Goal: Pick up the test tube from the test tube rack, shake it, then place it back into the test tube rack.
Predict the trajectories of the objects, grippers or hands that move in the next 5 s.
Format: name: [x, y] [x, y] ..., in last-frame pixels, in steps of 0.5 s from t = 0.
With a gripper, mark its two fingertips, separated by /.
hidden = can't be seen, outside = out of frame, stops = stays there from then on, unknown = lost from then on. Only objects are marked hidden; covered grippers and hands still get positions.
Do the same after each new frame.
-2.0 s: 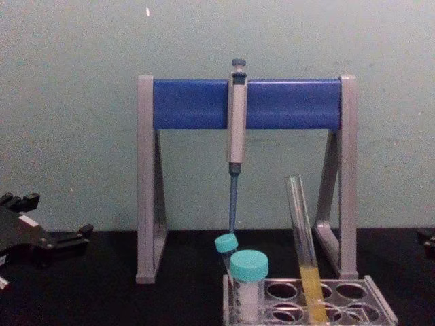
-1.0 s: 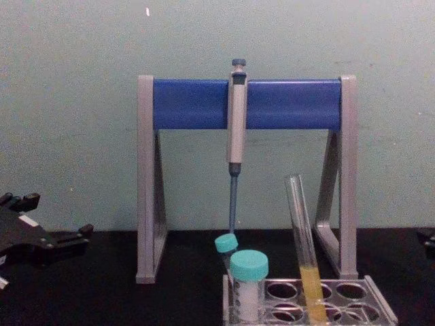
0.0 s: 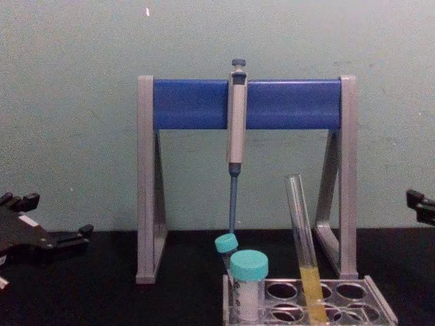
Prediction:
glass test tube with yellow liquid: [307, 257] [307, 257] [307, 257] [307, 257] [307, 257] [307, 257] [307, 257] [307, 257] [307, 256] [309, 246] [311, 230]
robot's right gripper: [411, 195]/outside [356, 180]/[403, 152] [303, 196]/[345, 171] [283, 222]/[323, 198] [280, 230]/[321, 208] [280, 231]/[320, 208] [280, 230]/[320, 208] [282, 229]/[317, 209] [293, 223]/[308, 214] [298, 221]/[307, 216] [298, 221]/[307, 216]

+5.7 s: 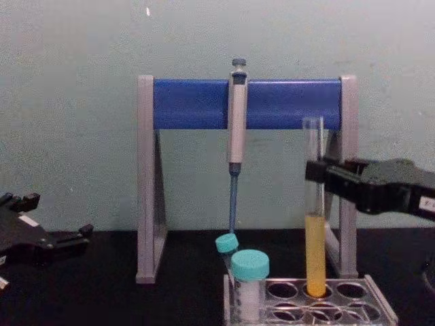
glass test tube with yellow liquid: [315, 207] [324, 190] [333, 172] [341, 178] [348, 191] [373, 179] [351, 159] [354, 166] [366, 180] [362, 178] [329, 174]
robot's right gripper: [311, 167]/[320, 163] [334, 138]/[343, 134] [341, 133]/[350, 128] [307, 136]/[316, 131] [340, 151]/[346, 144] [381, 142]/[388, 136] [358, 121]/[366, 116] [316, 122]/[322, 117] [355, 147]/[361, 141] [369, 139]/[376, 134] [328, 130]/[335, 125]

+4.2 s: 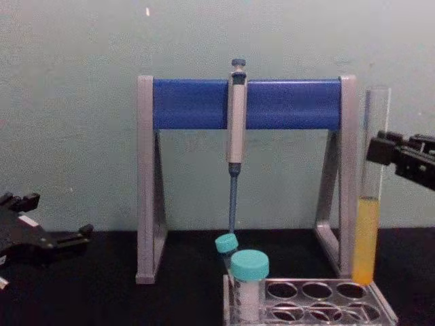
glass test tube with yellow liquid: [370, 186] [356, 172] [311, 176] [320, 176] [328, 176] [336, 176] [327, 191] [323, 204] [319, 216] [316, 229] [312, 240]
robot's right gripper: [372, 145]/[378, 140] [356, 133]/[363, 128] [311, 135]/[318, 130] [344, 147]/[350, 141] [364, 135]/[371, 130] [335, 135]/[342, 131] [326, 149]/[333, 145] [321, 164]/[328, 159] [318, 178]/[324, 173] [312, 190]/[319, 185] [307, 203]/[314, 197]

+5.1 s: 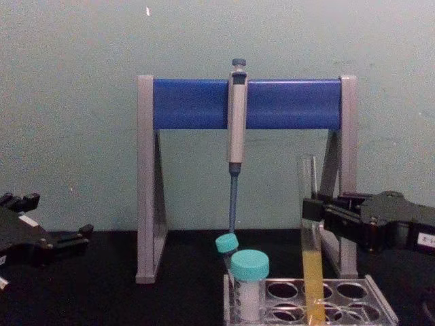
glass test tube with yellow liquid: [311, 242] [310, 252] [311, 256] stops
robot's right gripper: [307, 205]/[313, 199] [305, 217]/[312, 211] [306, 223]/[313, 217] [306, 225]/[312, 219] [305, 225]/[312, 219] [300, 228]/[313, 216] [293, 235]/[320, 210] [294, 224]/[324, 198] [364, 173]/[411, 160] [394, 245]/outside [394, 247]/outside

